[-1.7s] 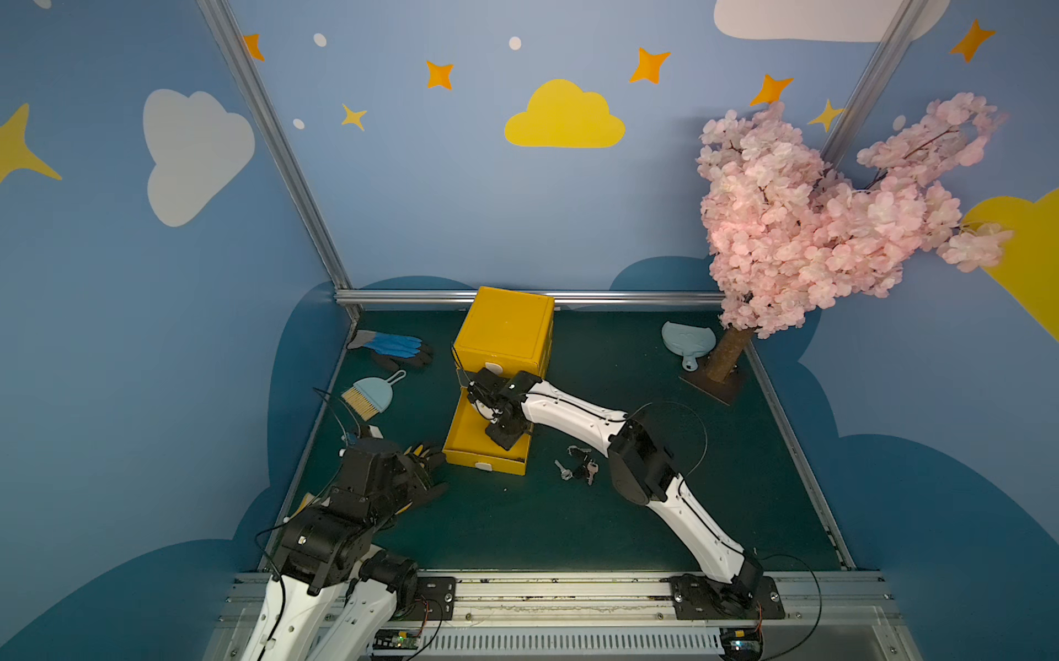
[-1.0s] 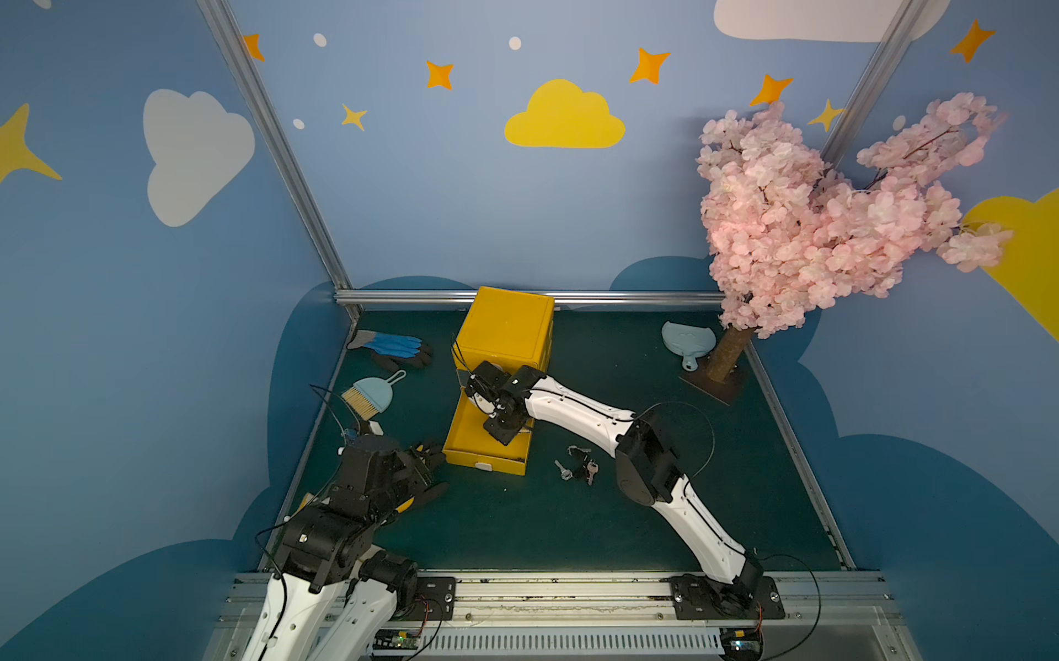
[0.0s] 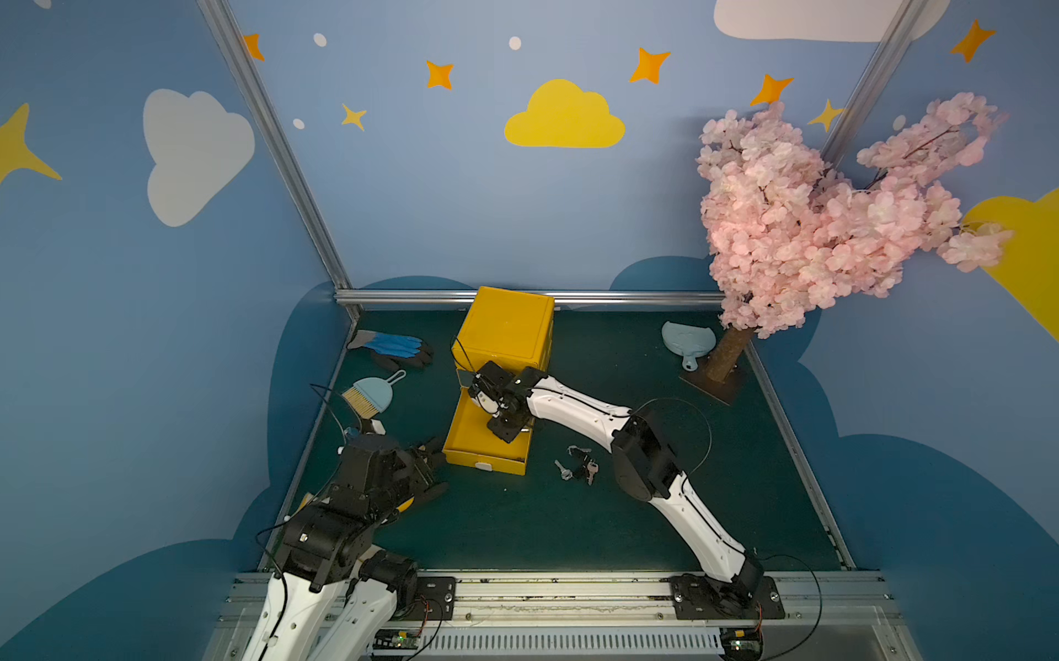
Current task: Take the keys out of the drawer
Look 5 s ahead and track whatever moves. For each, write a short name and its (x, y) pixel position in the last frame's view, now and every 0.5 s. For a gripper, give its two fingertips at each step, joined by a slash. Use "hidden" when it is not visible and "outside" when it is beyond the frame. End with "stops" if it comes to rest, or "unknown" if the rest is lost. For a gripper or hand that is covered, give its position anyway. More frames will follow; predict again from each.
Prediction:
keys with red tag: (521, 430) hidden (511, 400) (552, 433) (575, 452) stops
robot's left gripper: (407, 469)/(429, 456) (410, 468)/(431, 455) (433, 432)/(455, 426) (454, 427)/(473, 421) (474, 436)/(491, 436) (504, 428)/(516, 438) (504, 441)/(514, 453) (500, 451)/(508, 467) (497, 430)/(508, 445) (466, 465)/(474, 467) (466, 506)/(469, 504)
robot's right gripper: (504, 431)/(508, 426) (504, 424)/(504, 424) (516, 402)/(516, 402) (587, 445)/(588, 444) (575, 436)/(581, 431) (583, 442)/(589, 438) (585, 446)/(590, 442) (588, 449)/(593, 445) (572, 433)/(576, 430) (503, 438)/(508, 434) (492, 451)/(495, 449)

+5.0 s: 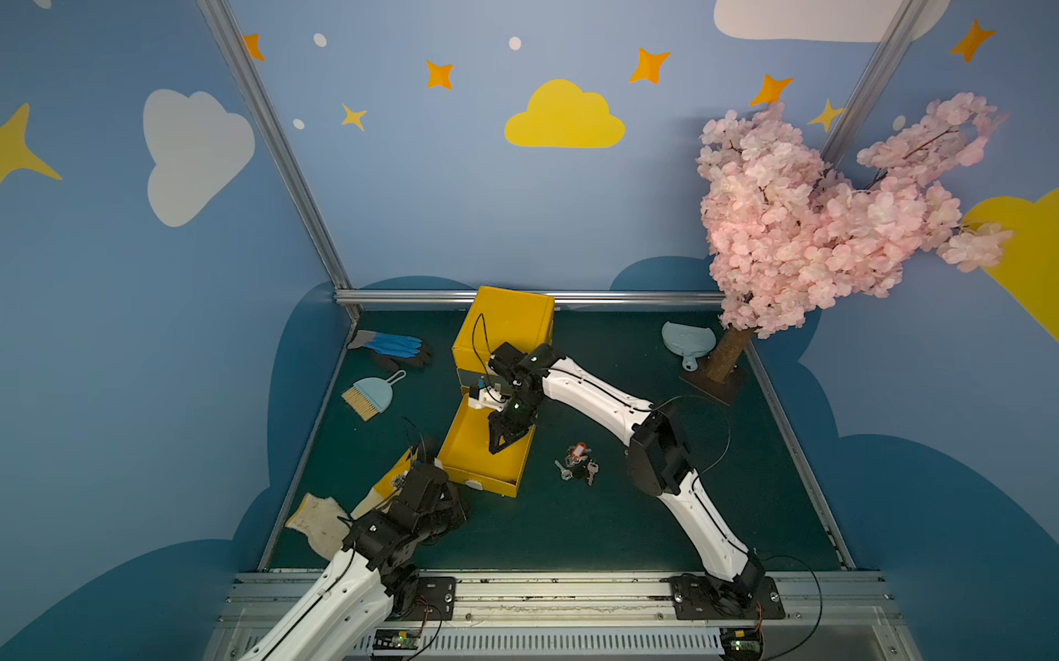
robot's right gripper: (492, 451)/(495, 449) (483, 469)/(487, 467) (481, 482)/(486, 479) (487, 458)/(492, 454) (459, 465)/(463, 463) (471, 471)/(474, 469) (502, 476)/(504, 474) (502, 477)/(503, 476) (489, 487)/(489, 487) (479, 458)/(481, 456) (465, 470)/(469, 467)

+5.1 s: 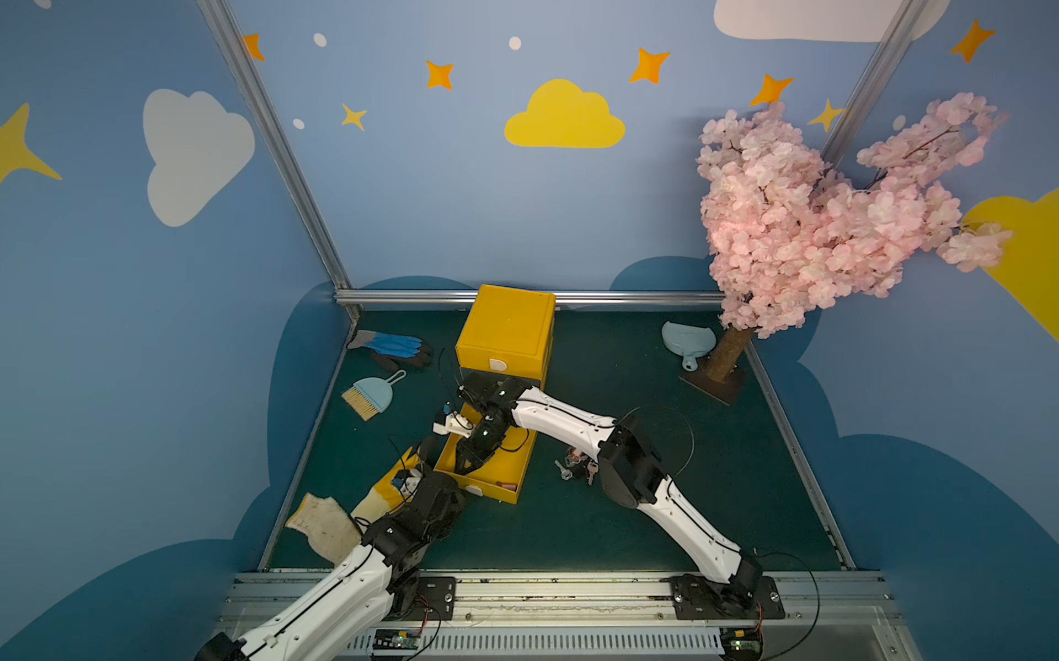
keys with red tag: (505, 486) (505, 484) (506, 483) (514, 477) (563, 458) (579, 451) stops
robot's left gripper: (457, 496)/(459, 492) (459, 492)/(461, 488) (459, 491)/(461, 487) (460, 486)/(463, 482) (452, 486)/(454, 482) (445, 496)/(447, 492) (456, 488)/(458, 484) (454, 484)/(456, 481) (413, 464)/(415, 460) (437, 443)/(439, 439) (418, 447)/(420, 444)
robot's right gripper: (456, 475)/(460, 472) (473, 474)/(477, 471) (502, 452)/(505, 449) (509, 487)/(509, 487) (528, 421)/(529, 421) (547, 460)/(547, 460) (534, 433)/(535, 433) (566, 390)/(566, 390) (572, 364)/(572, 364) (539, 387)/(539, 387) (555, 389)/(555, 389)

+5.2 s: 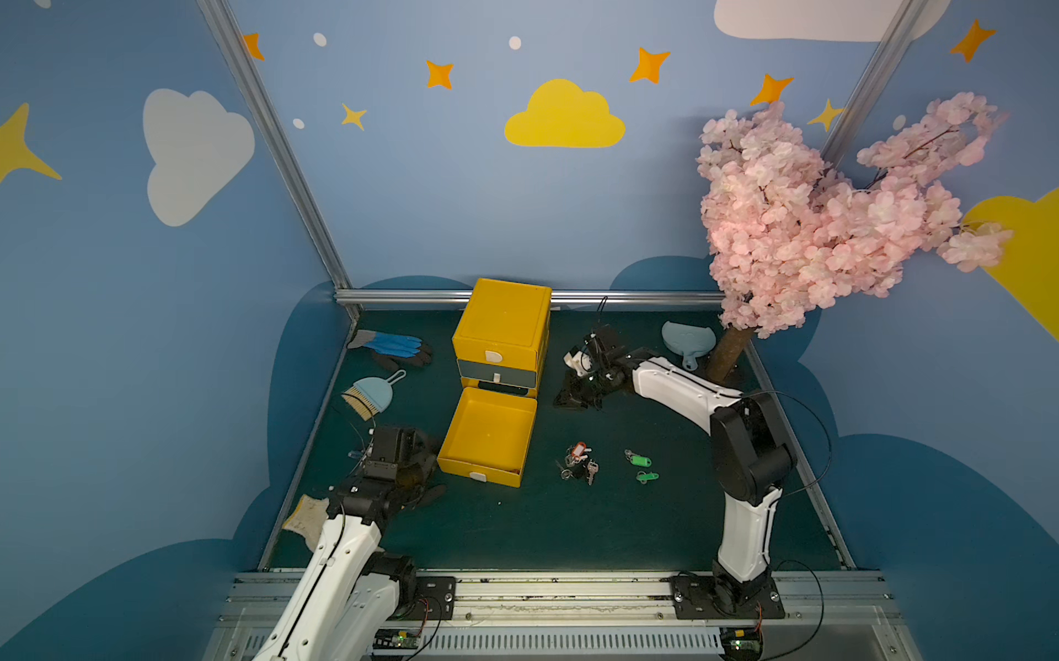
yellow drawer: (488, 436) (488, 436) (489, 435) (490, 433) (490, 428) (489, 421) (491, 410) (497, 392) (503, 371) stops
robot's left gripper: (426, 467)/(427, 465) (445, 489)/(446, 486) (452, 480)/(453, 477) (457, 471)/(458, 468) (457, 471)/(458, 467) (459, 462)/(460, 459) (459, 444)/(460, 441) (469, 416)/(470, 412) (486, 388)/(486, 385) (456, 376)/(458, 369) (408, 411)/(423, 408)
robot's right gripper: (553, 405)/(553, 405) (532, 426)/(532, 426) (533, 421)/(533, 422) (535, 423)/(535, 423) (533, 416)/(533, 416) (531, 411)/(531, 411) (548, 393)/(548, 393) (561, 377)/(561, 377) (573, 284)/(573, 284) (597, 334)/(602, 337) (689, 418)/(701, 420)

